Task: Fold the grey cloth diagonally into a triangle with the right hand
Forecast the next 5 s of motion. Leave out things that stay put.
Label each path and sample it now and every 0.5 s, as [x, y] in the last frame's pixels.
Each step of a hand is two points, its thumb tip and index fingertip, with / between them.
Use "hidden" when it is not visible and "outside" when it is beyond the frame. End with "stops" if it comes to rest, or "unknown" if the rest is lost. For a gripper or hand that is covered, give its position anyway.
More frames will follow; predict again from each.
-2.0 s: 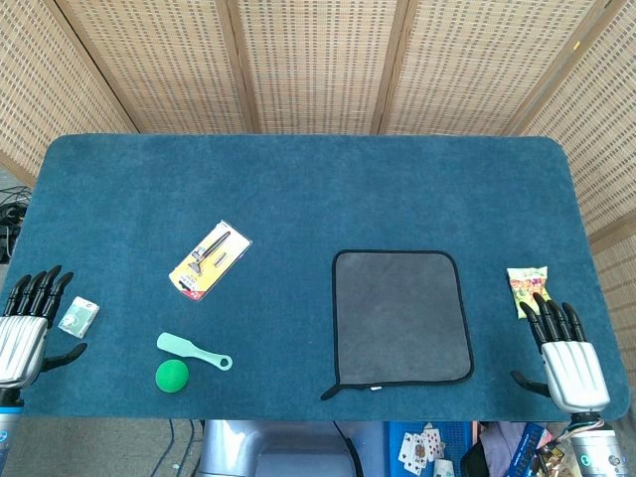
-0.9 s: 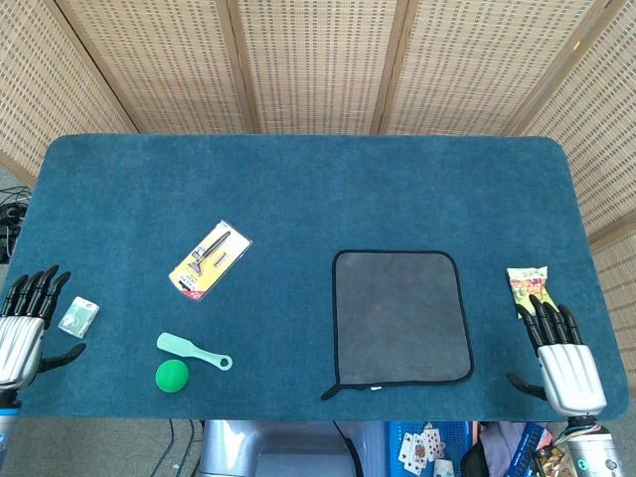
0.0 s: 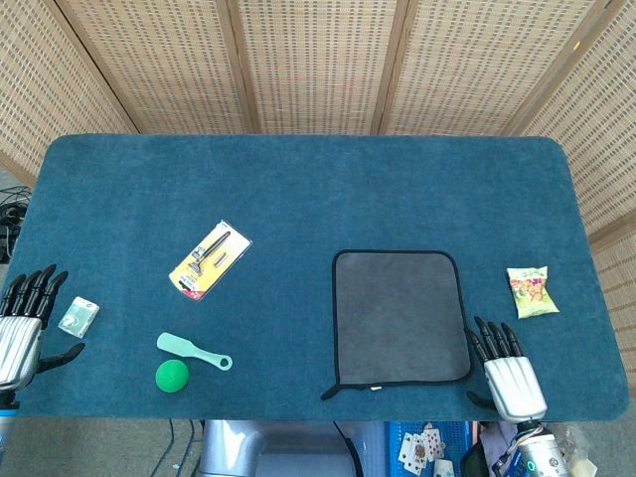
grey cloth with green underside: [399, 319] [399, 319] [399, 319] [399, 318] [399, 318] [399, 317] [397, 317] [397, 317] [395, 315] [391, 311] [387, 307]
right robot hand: [468, 393]/[466, 329] [461, 384]/[460, 323] [460, 381]/[459, 323] [459, 377]/[457, 324] [458, 370]/[460, 347] [457, 365]/[458, 349] [459, 360]/[461, 352] [458, 357]/[460, 350] [447, 345]/[449, 337] [424, 319]/[426, 312] [406, 300]/[408, 293]

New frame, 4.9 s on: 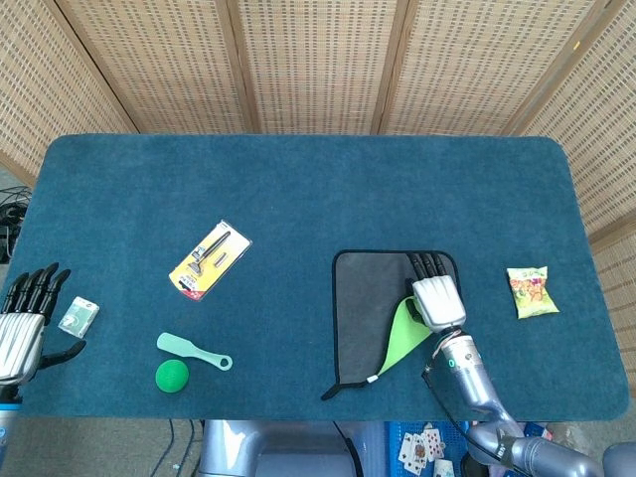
grey cloth with green underside: [388, 308] [385, 305] [383, 303] [380, 301] [378, 298] [376, 297] [375, 295] stops
left robot hand: [84, 341]/[70, 270] [84, 340]/[69, 268] [82, 338]/[66, 267] [80, 336]/[62, 265] [79, 334]/[60, 262] [78, 333]/[60, 261] [78, 333]/[60, 261] [79, 333]/[62, 261] [81, 333]/[64, 262] [81, 334]/[64, 262] [86, 336]/[71, 265]
right robot hand: [408, 301]/[410, 294] [396, 295]/[396, 288] [387, 285]/[388, 278] [377, 277]/[378, 269] [368, 269]/[367, 260] [360, 265]/[358, 256] [354, 262]/[352, 253] [353, 255]/[351, 247] [350, 253]/[348, 245] [353, 261]/[344, 228] [378, 270]/[369, 223]

